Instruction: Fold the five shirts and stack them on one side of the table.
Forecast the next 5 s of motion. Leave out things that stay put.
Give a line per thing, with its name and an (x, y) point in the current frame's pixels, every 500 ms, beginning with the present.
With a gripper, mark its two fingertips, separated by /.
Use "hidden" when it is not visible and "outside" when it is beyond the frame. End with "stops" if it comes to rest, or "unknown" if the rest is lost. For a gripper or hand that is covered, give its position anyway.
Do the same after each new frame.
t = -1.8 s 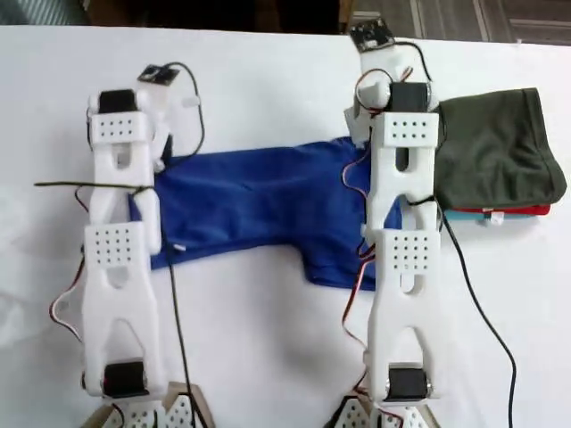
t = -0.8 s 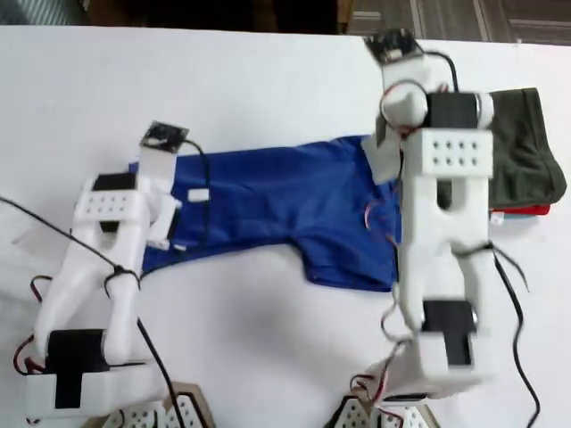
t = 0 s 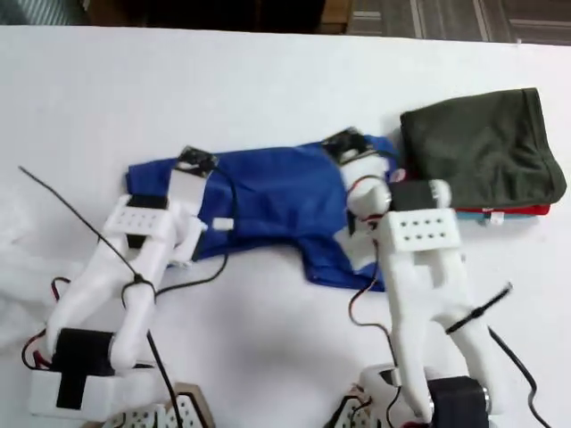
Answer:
right gripper: (368, 261)/(355, 267) (315, 268)/(299, 270) (322, 259)/(302, 245) (325, 257)/(309, 247) (325, 257)/(308, 249) (321, 262)/(300, 248) (323, 256)/(306, 247) (325, 258)/(311, 253) (324, 270)/(309, 265) (343, 251)/(330, 251) (373, 243)/(359, 242)

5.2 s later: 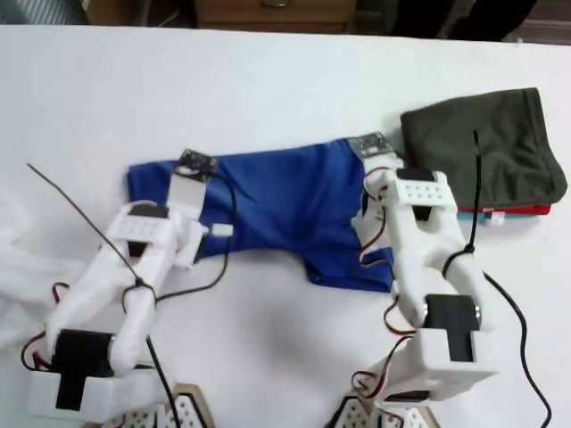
right gripper: (380, 250)/(364, 245) (392, 246)/(377, 242) (335, 271)/(319, 263) (317, 280)/(302, 267) (329, 285)/(310, 269) (337, 284)/(319, 269) (342, 278)/(326, 267) (347, 272)/(333, 265) (341, 282)/(321, 269) (331, 295)/(313, 276) (330, 291)/(316, 281)

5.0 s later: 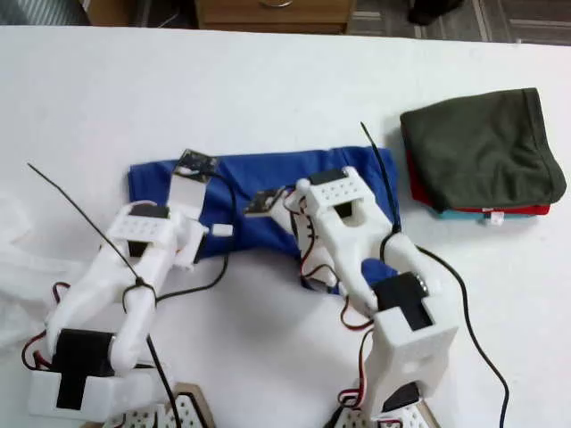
blue shirt: (276, 213) (276, 213) (276, 213) (276, 213) (276, 213) (276, 213) (276, 212) (273, 209) (270, 205) (259, 197) (255, 195)
right gripper: (330, 291)/(316, 281) (338, 281)/(326, 274) (349, 240)/(335, 232) (349, 250)/(332, 237) (342, 284)/(322, 266) (332, 294)/(312, 272) (327, 288)/(314, 278) (330, 263)/(319, 257) (334, 235)/(325, 229) (333, 202)/(323, 197) (348, 160)/(337, 159)

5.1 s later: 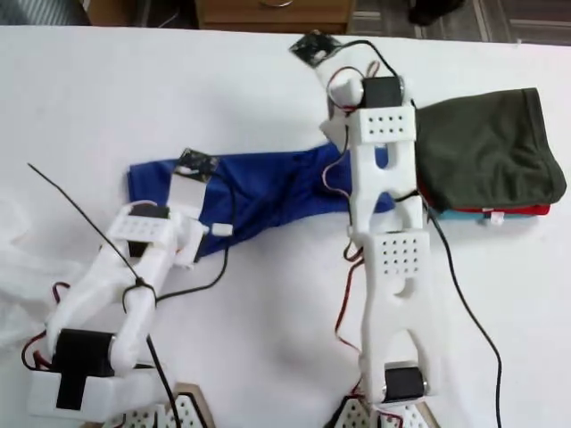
left gripper: (182, 255)/(193, 259) (182, 255)/(193, 259) (182, 255)/(193, 259) (182, 255)/(193, 259) (182, 255)/(193, 259) (169, 254)/(180, 256) (143, 251)/(155, 249) (133, 248)/(145, 245) stops
right gripper: (352, 152)/(341, 152) (351, 195)/(334, 185) (367, 205)/(350, 193) (355, 183)/(339, 176) (320, 188)/(305, 181) (289, 191)/(276, 185) (276, 195)/(263, 191) (277, 207)/(263, 201) (307, 199)/(292, 192) (335, 202)/(319, 193) (301, 206)/(287, 201)

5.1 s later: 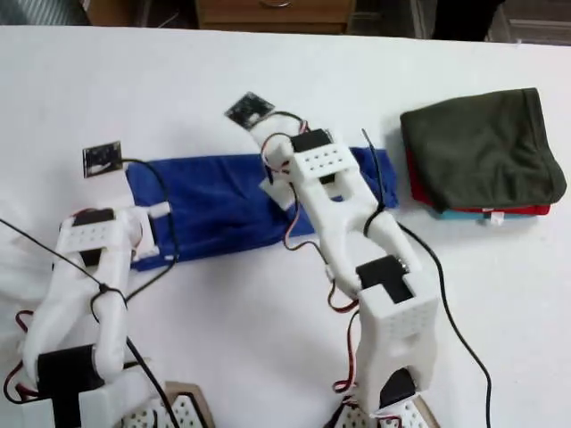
right gripper: (292, 205)/(277, 202) (311, 181)/(297, 178) (352, 193)/(337, 189) (392, 206)/(377, 199) (380, 188)/(365, 180) (361, 175)/(344, 162) (357, 175)/(341, 160) (356, 176)/(340, 161) (356, 179)/(340, 164) (354, 179)/(338, 165) (348, 177)/(333, 164)

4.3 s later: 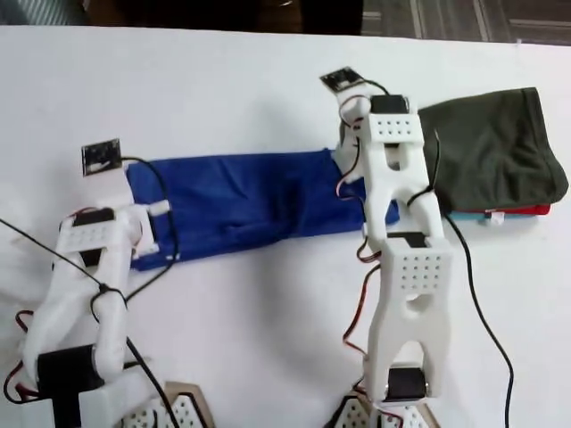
blue shirt: (257, 202) (256, 201) (256, 201) (255, 201) (255, 201) (255, 202) (255, 202) (255, 202) (256, 202) (258, 202) (243, 210)
left gripper: (133, 247)/(145, 244) (133, 247)/(145, 244) (133, 247)/(145, 244) (133, 247)/(145, 244) (133, 247)/(145, 244) (131, 244)/(144, 241) (125, 231)/(146, 226) (120, 218)/(153, 209) (128, 221)/(160, 213) (155, 217)/(174, 215) (146, 226)/(159, 225)
right gripper: (356, 180)/(340, 166) (351, 178)/(335, 165) (345, 175)/(330, 163) (340, 173)/(326, 162) (340, 211)/(324, 201) (352, 213)/(337, 205) (381, 232)/(366, 225) (424, 288)/(412, 277) (438, 326)/(430, 313) (424, 340)/(417, 329) (419, 343)/(410, 336)

